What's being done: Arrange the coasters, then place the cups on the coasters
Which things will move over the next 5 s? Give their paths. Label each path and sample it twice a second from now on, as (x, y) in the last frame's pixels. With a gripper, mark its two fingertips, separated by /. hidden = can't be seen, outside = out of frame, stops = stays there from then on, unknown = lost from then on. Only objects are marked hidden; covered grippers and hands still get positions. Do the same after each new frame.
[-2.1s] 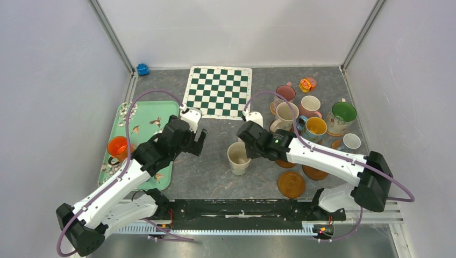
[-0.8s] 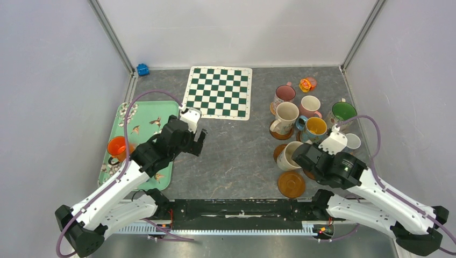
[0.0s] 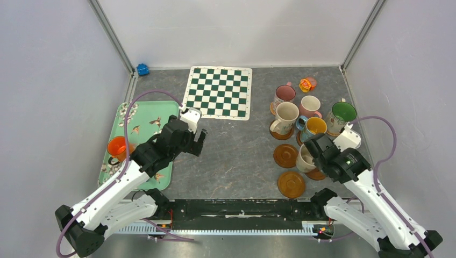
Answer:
tall cream mug: (308, 158) (314, 158) (317, 158) (319, 158) stops
robot's right gripper: (323, 160)/(323, 160) (328, 161)/(329, 161) (330, 159)/(330, 159) (332, 161)/(332, 162) (332, 161)/(333, 163) (333, 160)/(335, 162) (334, 161)/(335, 162) (334, 162)/(335, 163) (333, 161)/(335, 162) (335, 154)/(340, 158) (325, 124)/(335, 128)

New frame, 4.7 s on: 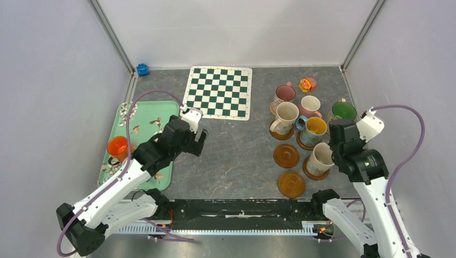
orange mug with black handle: (120, 149) (120, 149) (120, 149) (120, 149) (120, 149) (122, 149) (126, 149) (129, 149) (138, 146) (178, 136) (212, 149)
robot's left gripper: (181, 132)/(201, 141) (171, 128)/(192, 132) (128, 134)/(142, 122) (116, 139)/(126, 127) (119, 140)/(127, 130) (124, 144)/(129, 138) (126, 141)/(126, 141) (127, 141)/(127, 141) (141, 132)/(141, 132) (184, 122)/(184, 122) (224, 149)/(224, 149)
robot's right gripper: (337, 138)/(345, 144) (298, 117)/(306, 118) (263, 131)/(270, 130) (262, 131)/(269, 129) (262, 131)/(269, 129) (263, 132)/(271, 130) (264, 134)/(271, 132) (265, 134)/(272, 133) (265, 135)/(272, 133) (270, 134)/(278, 132) (279, 129)/(288, 128)

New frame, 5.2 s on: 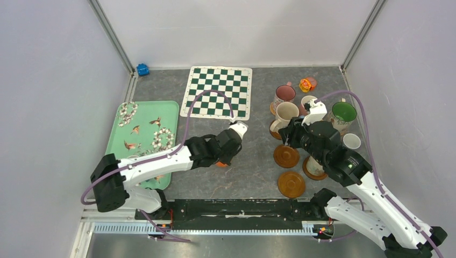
orange mug with black handle: (222, 156) (232, 162) (234, 161) (236, 161) (236, 161) (236, 161) (236, 161) (247, 157) (266, 154) (282, 155) (286, 151)
robot's left gripper: (230, 153)/(230, 153) (236, 155)/(238, 156) (237, 153)/(241, 156) (223, 130)/(230, 133) (185, 120)/(204, 126) (176, 132)/(196, 139) stops
robot's right gripper: (280, 130)/(289, 129) (279, 131)/(288, 130) (277, 132)/(287, 131) (272, 140)/(280, 139) (261, 148)/(268, 147) (247, 158)/(254, 156) (245, 159)/(250, 158) (255, 154)/(255, 154) (285, 144)/(285, 144) (295, 151)/(295, 151) (300, 147)/(300, 147)

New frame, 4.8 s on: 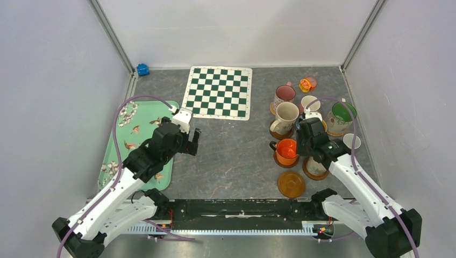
light blue mug with white interior: hidden hidden hidden hidden hidden (136, 168) (136, 168) (136, 168) (138, 167) (141, 163) (152, 148)
robot's left gripper: (177, 132)/(198, 140) (178, 132)/(198, 140) (178, 132)/(198, 140) (178, 132)/(198, 140) (176, 132)/(197, 139) (158, 138)/(179, 135) (134, 153)/(149, 141) (137, 164)/(148, 152) (140, 162)/(145, 156) (139, 156)/(139, 156) (150, 137)/(150, 137)
robot's right gripper: (299, 148)/(299, 148) (300, 146)/(301, 146) (301, 148)/(301, 148) (299, 146)/(303, 147) (293, 130)/(299, 130) (264, 135)/(276, 132) (262, 135)/(280, 130) (262, 138)/(280, 133) stops

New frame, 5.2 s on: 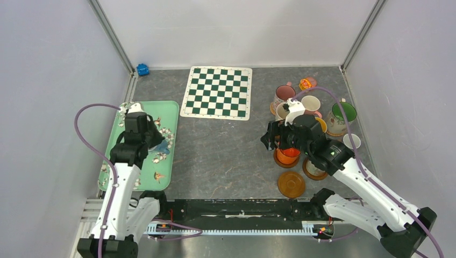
light blue mug with white interior: (155, 144) (183, 144) (210, 158) (226, 168) (229, 168) (229, 168) (229, 168) (229, 168) (229, 168) (231, 169) (243, 172)
robot's left gripper: (160, 135)/(160, 135) (192, 139)/(192, 139) (225, 159)/(225, 159) (236, 169)/(237, 170) (237, 158)/(248, 167) (206, 129)/(226, 136) (182, 131)/(203, 139) (181, 133)/(201, 142) stops
robot's right gripper: (262, 138)/(280, 134) (267, 134)/(287, 130) (269, 132)/(290, 129) (273, 130)/(294, 128) (273, 131)/(293, 129) (263, 144)/(278, 142) (245, 161)/(256, 157) (235, 165)/(246, 162) (236, 166)/(242, 164) (240, 163)/(243, 163) (246, 165)/(247, 165)

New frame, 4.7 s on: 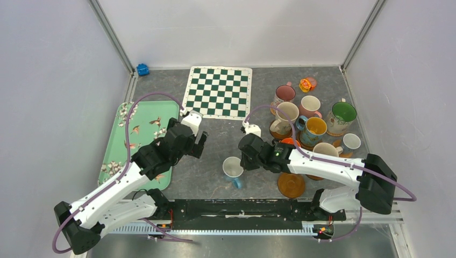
light blue mug with white interior: (233, 170) (253, 174) (267, 175) (278, 175) (288, 175) (291, 175) (291, 175) (291, 177) stops
robot's left gripper: (180, 134)/(200, 142) (180, 134)/(200, 142) (180, 134)/(200, 143) (181, 134)/(201, 143) (185, 136)/(204, 146) (191, 138)/(210, 149) (192, 139)/(210, 150) (192, 139)/(210, 150) (192, 139)/(210, 150) (193, 139)/(211, 150) (193, 131)/(212, 143)
robot's right gripper: (242, 163)/(243, 163) (259, 167)/(259, 167) (286, 175)/(286, 175) (298, 177)/(299, 177) (303, 175)/(303, 175) (303, 174)/(304, 174) (303, 173)/(303, 173) (303, 175)/(303, 175) (303, 176)/(303, 176) (294, 166)/(309, 168) (278, 137)/(303, 136)

